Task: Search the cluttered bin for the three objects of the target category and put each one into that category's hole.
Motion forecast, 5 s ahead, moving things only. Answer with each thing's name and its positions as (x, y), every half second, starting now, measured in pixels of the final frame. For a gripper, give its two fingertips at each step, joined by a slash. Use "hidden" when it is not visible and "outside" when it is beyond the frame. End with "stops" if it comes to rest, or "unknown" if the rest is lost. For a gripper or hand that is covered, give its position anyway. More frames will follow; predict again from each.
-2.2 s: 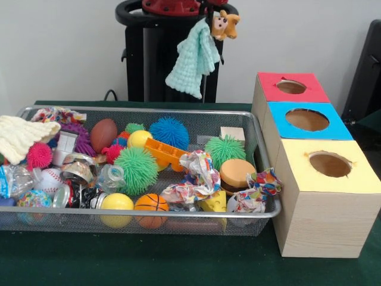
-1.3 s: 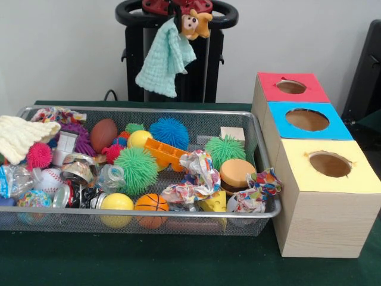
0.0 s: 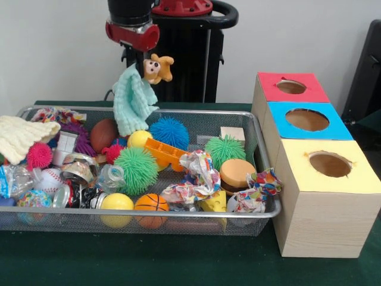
small brown plush monkey: (158, 69) (150, 84) (144, 93) (136, 101) (132, 105) (134, 107) (136, 107) (136, 104) (151, 119) stops
mint green cloth: (134, 100) (128, 110) (124, 115) (120, 119) (117, 121) (117, 122) (116, 122) (115, 121) (114, 119) stops
gripper: (136, 74)/(136, 74) (128, 93)/(128, 93) (129, 106)/(129, 106) (118, 119)/(118, 119) (115, 124)/(115, 124) (123, 129)/(109, 124) (124, 131)/(110, 126) (122, 123)/(108, 119) (115, 115)/(101, 110) (112, 115)/(98, 111) (119, 112)/(105, 108)

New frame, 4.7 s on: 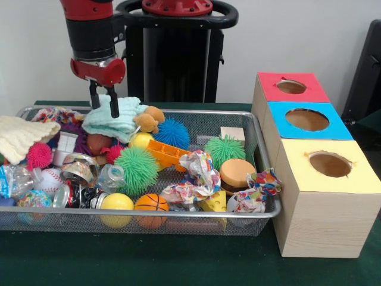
mint green cloth: (114, 118) (117, 117) (124, 114) (126, 113) (124, 114) (116, 115) (111, 116) stops
gripper: (113, 115)/(99, 111) (130, 107)/(115, 103) (155, 98)/(140, 95) (162, 98)/(147, 95) (157, 100)/(141, 97) (123, 102)/(104, 98) (89, 92)/(68, 85) (99, 90)/(79, 84) (117, 91)/(99, 86) (131, 97)/(114, 93) (150, 96)/(134, 93)

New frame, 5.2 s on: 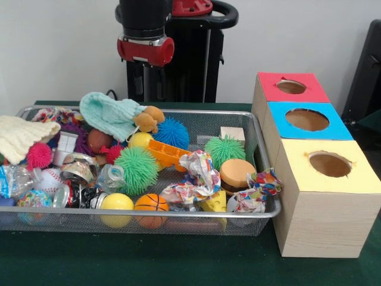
gripper: (156, 96)/(140, 92) (171, 105)/(154, 102) (174, 114)/(158, 111) (169, 112)/(152, 109) (158, 114)/(142, 109) (154, 115)/(138, 111) (154, 115)/(137, 111) (155, 116)/(138, 112) (156, 118)/(140, 113) (153, 119)/(137, 115) (144, 117)/(144, 117)

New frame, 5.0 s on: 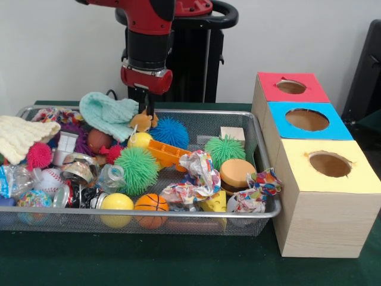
small brown plush monkey: (143, 121) (143, 119) (138, 93) (150, 69) (175, 53) (218, 52) (237, 51) (252, 45) (272, 41) (288, 46) (288, 56)
gripper: (144, 117)/(144, 117) (144, 115)/(144, 115) (137, 94)/(136, 94) (143, 66)/(143, 66) (167, 50)/(167, 50) (212, 49)/(212, 49) (232, 46)/(232, 46) (245, 40)/(245, 40) (265, 36)/(265, 36) (283, 41)/(283, 41) (284, 51)/(284, 51)

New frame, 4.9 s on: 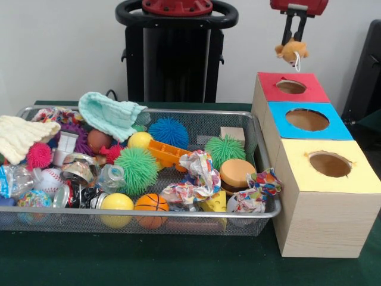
small brown plush monkey: (292, 52) (281, 64) (278, 74) (280, 79) (284, 86) (285, 87) (288, 83) (288, 81) (285, 81) stops
gripper: (286, 48)/(286, 48) (276, 60)/(276, 60) (272, 70)/(272, 70) (274, 74)/(274, 74) (278, 81)/(278, 81) (279, 83)/(279, 83) (283, 81)/(283, 81) (283, 77)/(283, 77) (285, 77)/(278, 76) (284, 79)/(266, 75) (285, 77)/(267, 74)

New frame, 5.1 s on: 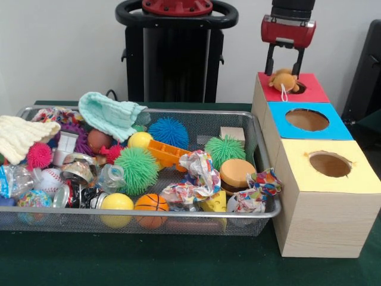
small brown plush monkey: (283, 80) (290, 83) (290, 83) (290, 83) (290, 83) (290, 83) (290, 84) (291, 84) (291, 85) (292, 86) (289, 89)
gripper: (287, 77)/(268, 73) (294, 67)/(275, 64) (301, 53)/(281, 51) (295, 50)/(295, 50) (291, 54)/(291, 54) (287, 60)/(287, 60) (288, 65)/(288, 65) (287, 71)/(287, 71) (286, 76)/(286, 76) (285, 80)/(285, 80) (280, 89)/(280, 89)

